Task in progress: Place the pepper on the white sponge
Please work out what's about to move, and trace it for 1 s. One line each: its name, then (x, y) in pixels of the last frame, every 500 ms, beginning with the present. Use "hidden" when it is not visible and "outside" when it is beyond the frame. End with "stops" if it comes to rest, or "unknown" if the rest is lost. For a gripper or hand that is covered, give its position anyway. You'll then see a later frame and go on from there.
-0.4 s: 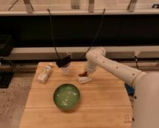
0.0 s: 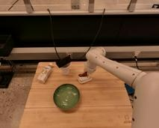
dark red pepper: (83, 74) (83, 74) (85, 81)

